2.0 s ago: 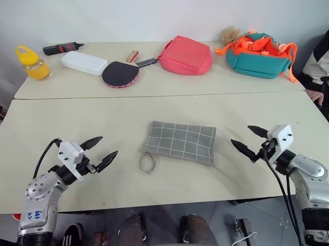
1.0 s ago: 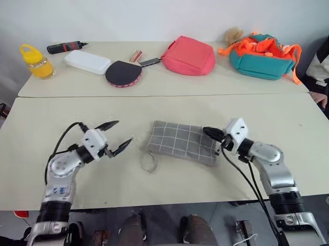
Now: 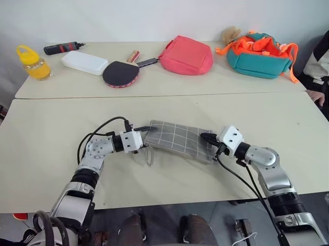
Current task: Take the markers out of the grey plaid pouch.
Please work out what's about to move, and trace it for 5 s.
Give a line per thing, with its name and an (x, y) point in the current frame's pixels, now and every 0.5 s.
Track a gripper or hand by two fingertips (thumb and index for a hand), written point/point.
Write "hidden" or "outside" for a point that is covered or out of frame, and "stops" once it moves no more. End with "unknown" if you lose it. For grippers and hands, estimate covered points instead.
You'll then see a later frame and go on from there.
grey plaid pouch: (180, 140) (179, 137) (174, 122) (171, 115) (172, 118) (170, 119) (168, 120) (168, 121) (169, 123) (170, 120) (173, 118)
left gripper: (158, 128)/(154, 140) (156, 129)/(153, 133) (148, 123)/(147, 128) (143, 119)/(144, 125) (143, 118)/(143, 125) (144, 120)/(144, 127) (145, 123)/(153, 137) (144, 124)/(150, 135) (144, 128)/(145, 132) (151, 130)/(151, 133) (156, 128)/(156, 132)
right gripper: (200, 134)/(202, 137) (198, 124)/(196, 127) (187, 120)/(185, 135) (182, 116)/(180, 134) (182, 114)/(180, 133) (184, 121)/(185, 125) (185, 118)/(186, 122) (184, 118)/(186, 122) (186, 117)/(185, 124) (192, 112)/(188, 126) (172, 132)/(168, 147)

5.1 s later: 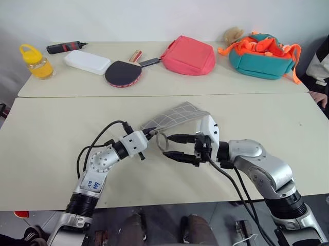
grey plaid pouch: (174, 117) (170, 119) (166, 122) (162, 125) (163, 124) (164, 124) (165, 124) (166, 124) (168, 127) (172, 127) (178, 126)
left gripper: (157, 127)/(156, 131) (152, 128)/(151, 132) (145, 129)/(144, 134) (138, 131)/(138, 135) (138, 129)/(138, 133) (138, 127)/(139, 131) (140, 129)/(141, 133) (142, 130)/(143, 134) (148, 131)/(148, 135) (150, 133)/(151, 137) (154, 134)/(156, 138)
right gripper: (167, 138)/(162, 153) (176, 135)/(173, 147) (193, 130)/(190, 138) (209, 126)/(207, 130) (200, 121)/(196, 128) (172, 114)/(171, 117) (170, 119)/(170, 122) (169, 125)/(169, 128) (168, 128)/(167, 135) (172, 122)/(170, 136) (172, 122)/(170, 135)

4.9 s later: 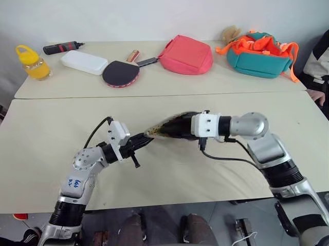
grey plaid pouch: (177, 126) (181, 128) (181, 127) (179, 125) (175, 122) (170, 119) (165, 117) (168, 118) (174, 119) (181, 127) (181, 130)
pale highlighter with green cap: hidden hidden hidden (180, 127) (189, 123) (205, 121) (220, 119) (224, 119) (224, 119) (224, 119) hidden
left gripper: (152, 133)/(154, 137) (160, 136)/(162, 138) (161, 137)/(163, 140) (160, 131)/(161, 134) (154, 128)/(155, 130) (148, 127)/(149, 130) (142, 127)/(144, 129) (145, 127)/(146, 129) (151, 128)/(153, 130) (162, 135)/(163, 137) (162, 135)/(164, 137)
right gripper: (172, 121)/(170, 134) (170, 128)/(170, 136) (168, 130)/(168, 135) (171, 126)/(172, 130) (184, 122)/(185, 126) (199, 120)/(200, 124) (215, 119)/(216, 122) (203, 110)/(199, 120) (167, 119)/(167, 124) (174, 126)/(177, 135) (166, 129)/(169, 138)

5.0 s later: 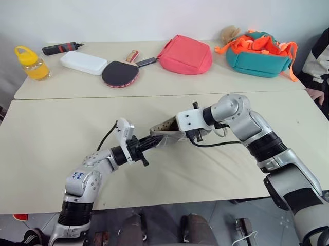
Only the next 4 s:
grey plaid pouch: (181, 130) (181, 128) (180, 129) (180, 128) (177, 121) (153, 103) (102, 101) (110, 107) (118, 112)
black marker with red cap: hidden hidden hidden hidden (179, 120) (167, 92) (205, 131) stops
left gripper: (162, 135)/(164, 137) (162, 135)/(164, 137) (161, 137)/(163, 139) (160, 135)/(162, 137) (157, 128)/(159, 130) (129, 105)/(131, 108) (84, 106)/(87, 109) (88, 120)/(97, 128) (91, 135)/(108, 146)
right gripper: (166, 129)/(169, 138) (166, 128)/(168, 136) (164, 132)/(166, 136) (164, 131)/(166, 135) (171, 119)/(170, 124) (169, 89)/(168, 98) (203, 128)/(203, 133) (196, 129)/(192, 142) (188, 129)/(181, 151)
human hand: (313, 99)/(321, 104) (312, 99)/(320, 104) (305, 97)/(314, 101) (309, 98)/(317, 103) (312, 99)/(320, 104) (313, 99)/(321, 104) (314, 99)/(322, 104) (316, 101)/(324, 106) (317, 103)/(325, 108)

